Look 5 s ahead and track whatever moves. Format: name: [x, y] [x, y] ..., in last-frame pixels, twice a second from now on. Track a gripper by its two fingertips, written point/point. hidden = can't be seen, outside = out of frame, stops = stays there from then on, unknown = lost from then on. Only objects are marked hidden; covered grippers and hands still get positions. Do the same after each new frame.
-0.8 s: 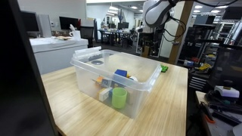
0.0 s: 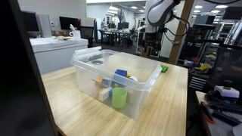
green toy car: [163, 69] [163, 69] [163, 69] [163, 69] [163, 69] [163, 65] [161, 53] [154, 55] [148, 58] [142, 63] [136, 80]
gripper: [146, 53]/[155, 56] [155, 59]/[166, 61] [161, 66]/[172, 69] [158, 65]/[170, 68] [159, 69]/[170, 71] [160, 69]/[168, 71] [158, 54]/[166, 55] [148, 36]/[162, 36] [144, 44]/[163, 44] [133, 56]/[155, 58] [123, 37]/[146, 38]

